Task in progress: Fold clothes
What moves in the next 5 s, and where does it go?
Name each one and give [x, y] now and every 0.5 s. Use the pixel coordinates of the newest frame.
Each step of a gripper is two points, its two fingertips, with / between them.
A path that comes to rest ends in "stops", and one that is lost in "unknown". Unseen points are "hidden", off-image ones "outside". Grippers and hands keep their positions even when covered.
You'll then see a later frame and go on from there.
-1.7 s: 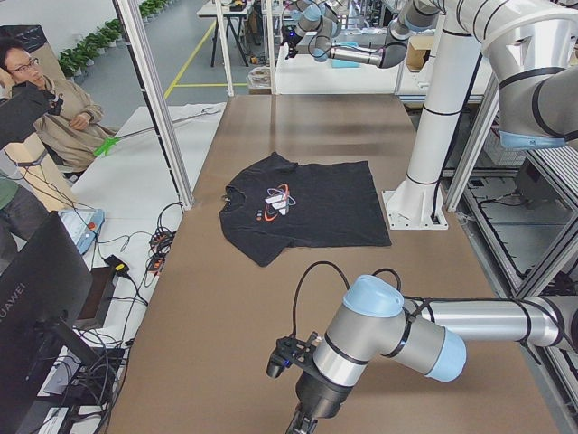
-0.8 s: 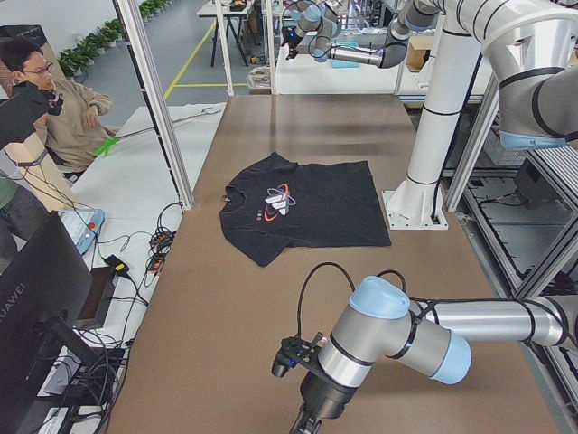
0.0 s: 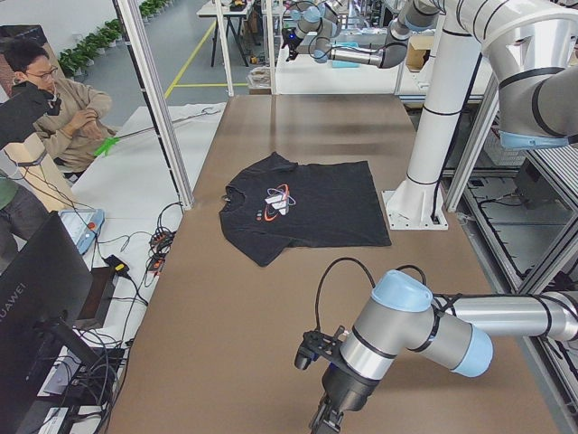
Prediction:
left gripper: [286, 61]/[290, 61] [281, 89]/[284, 89] [275, 116]/[278, 117] [275, 130]/[277, 131] [275, 141]/[277, 142] [275, 152]/[277, 153] [276, 152]/[279, 153] [278, 152]/[281, 153] [278, 155]/[281, 156] [277, 163]/[280, 163] [275, 171]/[279, 171]

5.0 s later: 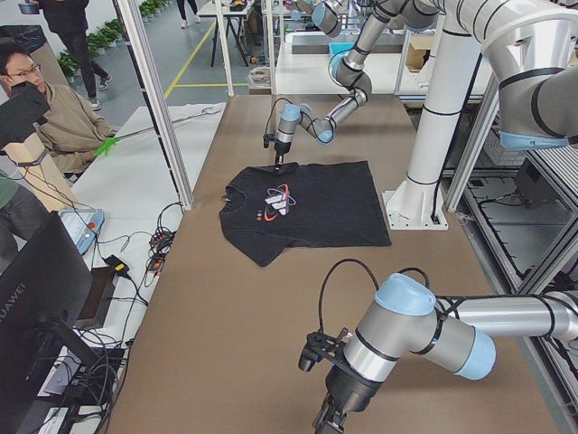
right gripper: outside outside outside [271, 296]/[277, 297] [270, 268]/[276, 268] [263, 267]/[269, 268] [260, 267]/[265, 268] [258, 263]/[262, 263] [258, 250]/[261, 251] [258, 238]/[261, 239] [258, 228]/[261, 228]

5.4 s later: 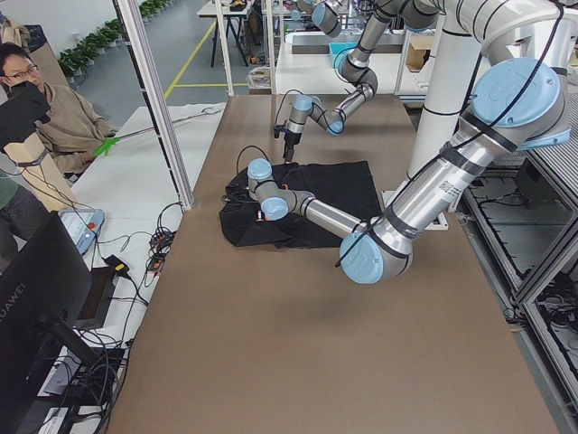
left gripper: [285, 164]/[288, 165] [286, 164]/[289, 165] [286, 164]/[289, 165] [287, 163]/[290, 164] [289, 163]/[291, 164] [290, 163]/[292, 164] [291, 164]/[294, 165] [291, 164]/[294, 165] [291, 164]/[294, 165] [297, 164]/[300, 165] [317, 165]/[320, 166]
right gripper: [257, 222]/[261, 222] [261, 222]/[265, 222] [264, 222]/[269, 222] [279, 226]/[284, 226] [286, 228]/[291, 229] [281, 227]/[286, 228] [276, 226]/[281, 227] [280, 228]/[286, 228] [286, 230]/[292, 231] [302, 234]/[308, 235] [323, 235]/[329, 236]

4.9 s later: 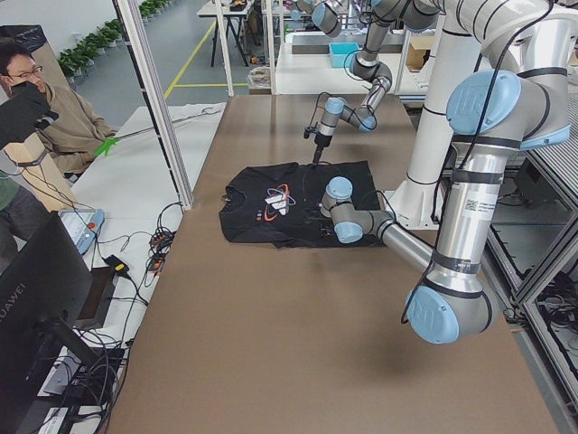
left gripper: [312, 165]/[315, 166] [331, 165]/[334, 166] [349, 165]/[352, 166] [361, 163]/[364, 164] [363, 161]/[365, 162] [364, 160]/[367, 160] [365, 158]/[368, 159] [365, 158]/[368, 159] [365, 157]/[368, 158] [367, 154]/[370, 155] [370, 150]/[373, 150]
right gripper: [322, 235]/[328, 236] [326, 237]/[331, 237] [329, 238]/[333, 238] [330, 238]/[334, 238] [330, 239]/[335, 239] [350, 242]/[355, 241] [372, 244]/[376, 244] [381, 244]/[384, 245] [389, 244]/[392, 246] [389, 241]/[392, 243] [387, 239]/[390, 240]

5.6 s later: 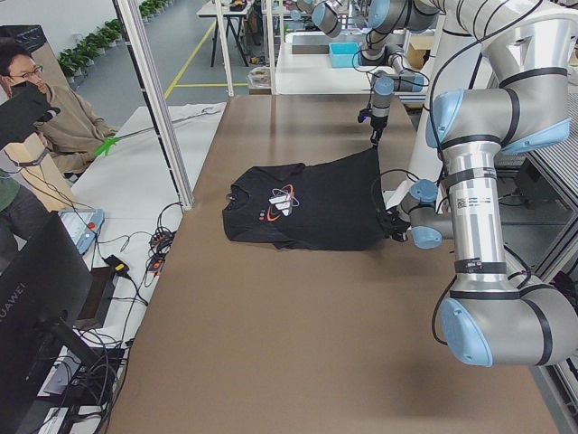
black printed t-shirt: [309, 203] [301, 204] [292, 205] [284, 205] [277, 205] [273, 205] stops
left gripper: [373, 145]/[376, 146] [356, 142]/[358, 143] [338, 139]/[341, 140] [320, 136]/[322, 137] [293, 133]/[296, 134] [275, 137]/[277, 137] [262, 142]/[265, 143] [257, 144]/[260, 145] [252, 146]/[256, 148] [253, 149]/[256, 151] [274, 154]/[278, 156]
right gripper: [386, 235]/[388, 237] [361, 228]/[364, 230] [336, 221]/[340, 222] [313, 215]/[316, 216] [295, 214]/[299, 215] [277, 218]/[281, 219] [263, 223]/[267, 224] [257, 227]/[262, 227] [251, 230]/[257, 231] stops

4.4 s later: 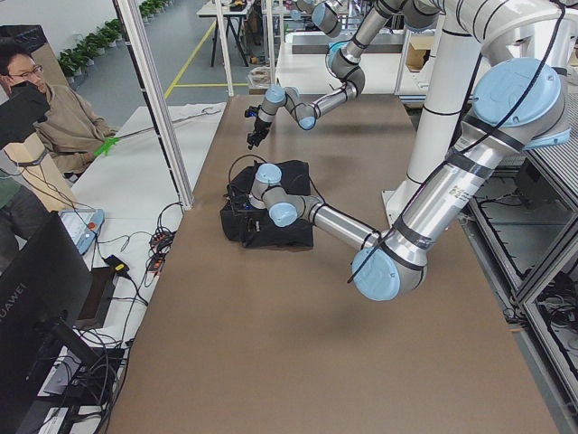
black printed t-shirt: [269, 206] [269, 206] [269, 206] [269, 206] [269, 206] [285, 204] [322, 200] [337, 198] stops
left gripper: [248, 148]/[252, 150] [270, 153]/[274, 155] [291, 158]/[296, 159] [302, 163]/[307, 165] [304, 163]/[307, 164] [335, 156]/[338, 156] [375, 160]/[380, 158] [381, 160]/[388, 157] [361, 156]/[371, 154] [348, 154]/[359, 152] [339, 152]/[348, 150]
right gripper: [247, 232]/[253, 233] [247, 230]/[254, 231] [248, 227]/[255, 229] [249, 225]/[255, 227] [249, 225]/[256, 227] [246, 226]/[253, 228] [252, 226]/[261, 227] [267, 229]/[277, 229] [288, 234]/[297, 234] [301, 238]/[310, 239] [310, 243]/[319, 242]

